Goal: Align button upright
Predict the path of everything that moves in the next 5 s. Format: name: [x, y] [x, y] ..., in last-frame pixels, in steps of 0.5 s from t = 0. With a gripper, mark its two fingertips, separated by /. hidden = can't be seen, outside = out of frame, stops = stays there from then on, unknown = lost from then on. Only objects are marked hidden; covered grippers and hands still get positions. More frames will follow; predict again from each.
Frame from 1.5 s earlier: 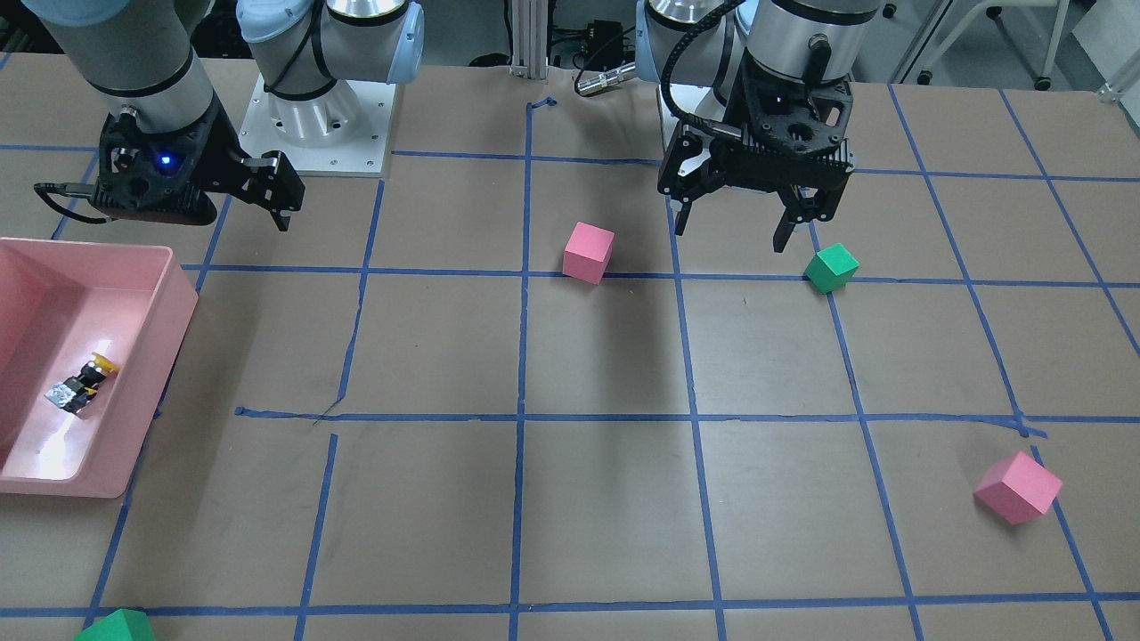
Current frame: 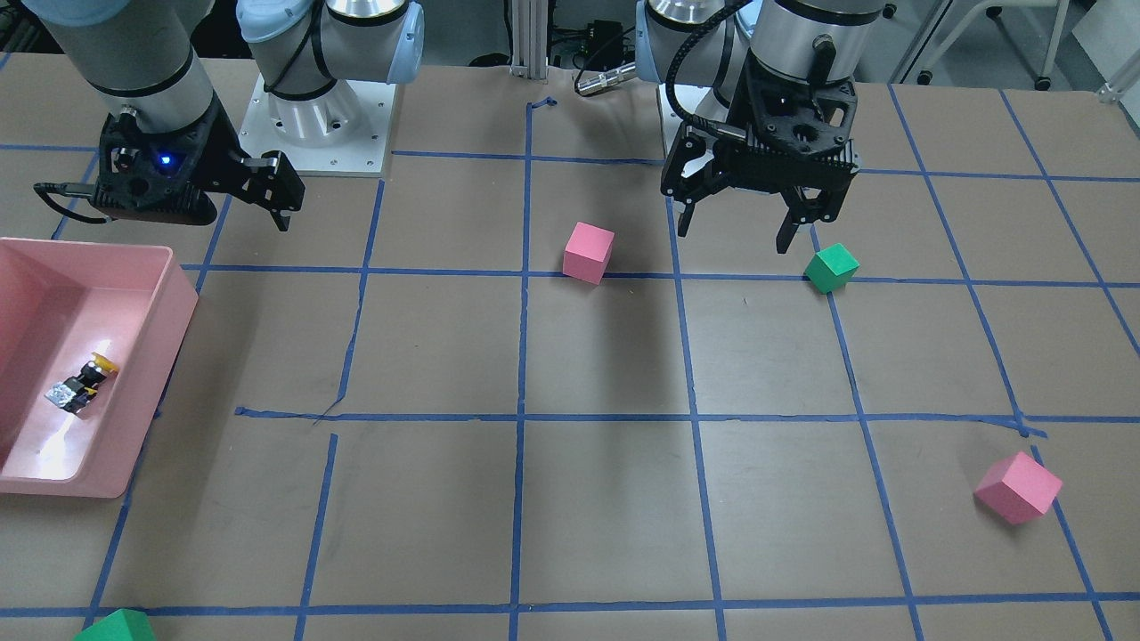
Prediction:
robot's right gripper: [285, 225]/[200, 218] [284, 226]/[199, 218] [243, 242]/[153, 234] [121, 274]/[30, 265] [83, 322]/[17, 317] [93, 364]/[33, 359] [99, 378]/[42, 370] [106, 384]/[51, 375] [122, 387]/[69, 380] [128, 387]/[88, 382] [102, 384]/[78, 379]

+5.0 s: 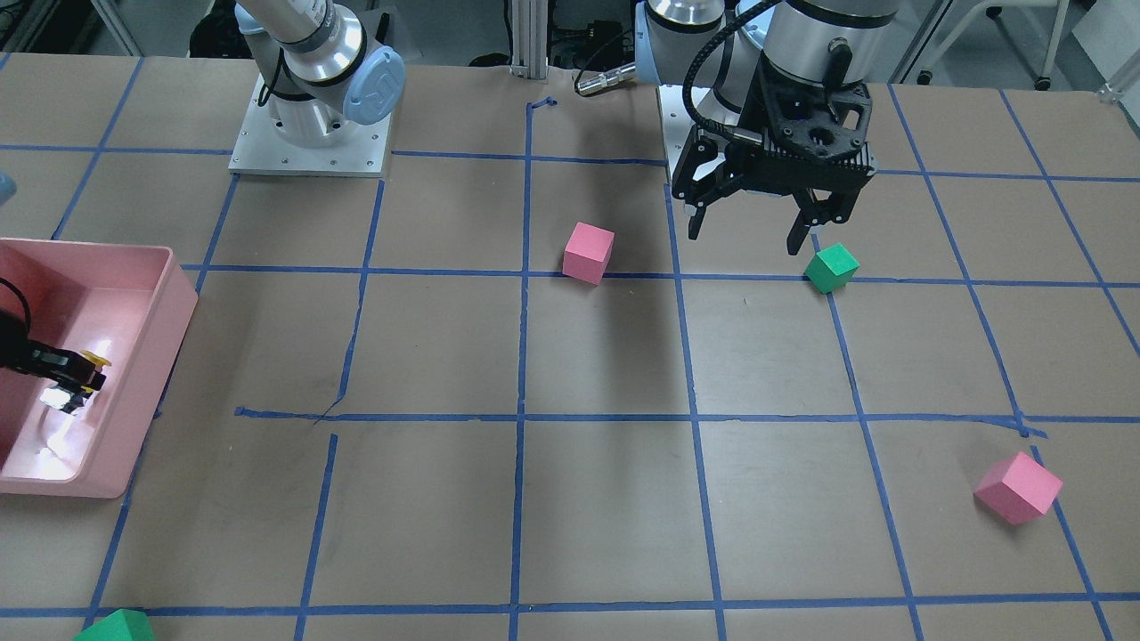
yellow-capped push button: [77, 381] [67, 377] [57, 373] [202, 403] [370, 438] hidden hidden hidden [541, 461] stops
robot's left gripper: [789, 249]/[698, 236] [789, 249]/[698, 236] [789, 249]/[698, 236] [789, 249]/[698, 236] [789, 249]/[698, 236] [789, 249]/[698, 236] [789, 249]/[698, 236] [792, 252]/[699, 239] [775, 266]/[686, 254] [720, 306]/[643, 300] [663, 341]/[594, 342]
robot's right gripper: [102, 384]/[78, 379] [74, 362]/[47, 357] [71, 366]/[39, 363] [221, 390]/[188, 388] [407, 426]/[376, 426] [515, 441]/[486, 444] [545, 452]/[518, 458] [561, 451]/[524, 460] [559, 438]/[492, 454] [479, 413]/[403, 423] [387, 320]/[301, 326]

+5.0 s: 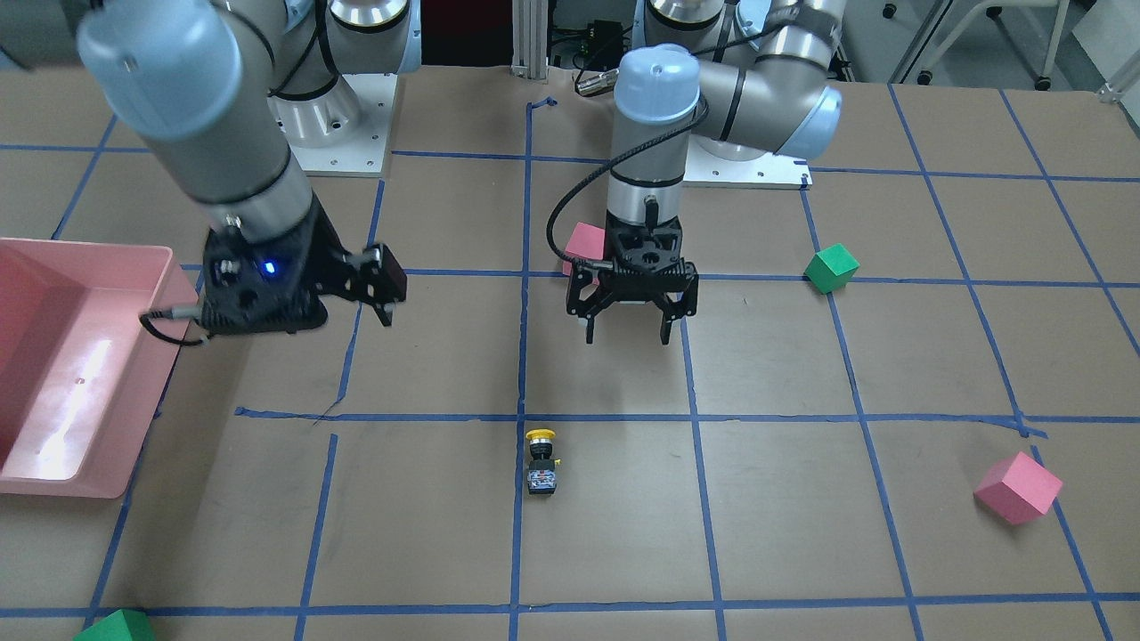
yellow-capped push button: [541, 461] [541, 461] [541, 461] [541, 461] [541, 461] [541, 461] [535, 444] [526, 420] [517, 397] stops
robot's left gripper: [663, 341]/[594, 342] [630, 387]/[566, 386] [599, 421]/[536, 419] [576, 438]/[516, 435] [570, 445]/[512, 440] [562, 447]/[520, 444] [554, 453]/[525, 450] [554, 430]/[524, 428] [525, 377]/[497, 380] stops
robot's right gripper: [387, 320]/[301, 326] [342, 260]/[253, 259] [325, 253]/[236, 251] [324, 257]/[235, 255] stops

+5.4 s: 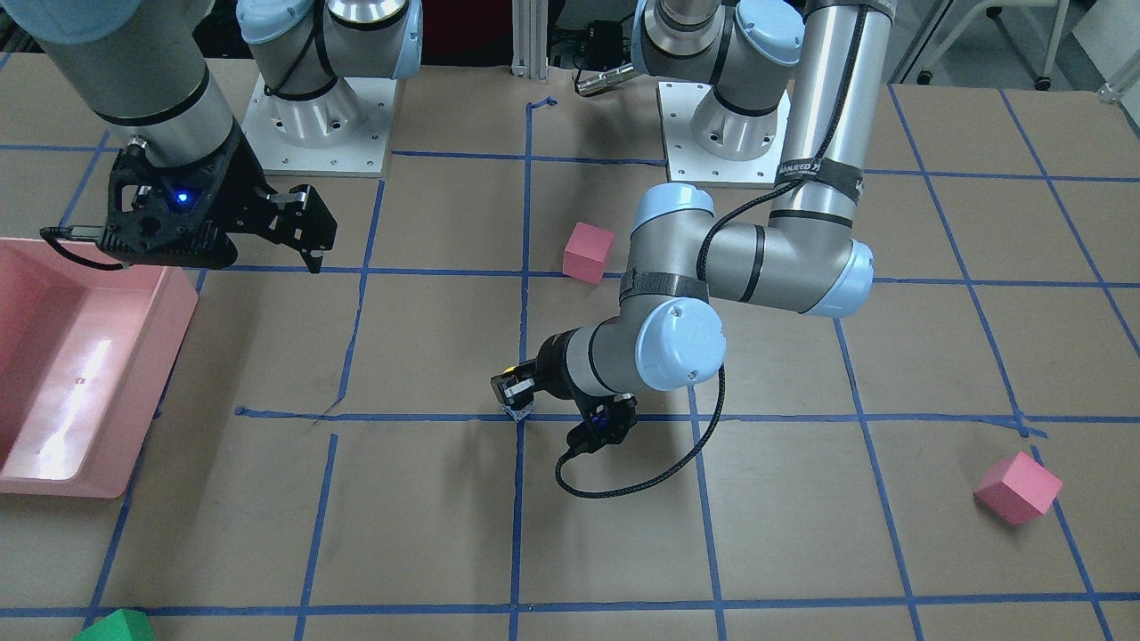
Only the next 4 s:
robot's left gripper: [523, 372]/[500, 385] [538, 365]/[489, 392] [580, 349]/[516, 370] [668, 261]/[587, 259] [738, 211]/[644, 199] [792, 239]/[700, 233] [823, 215]/[733, 214] stops

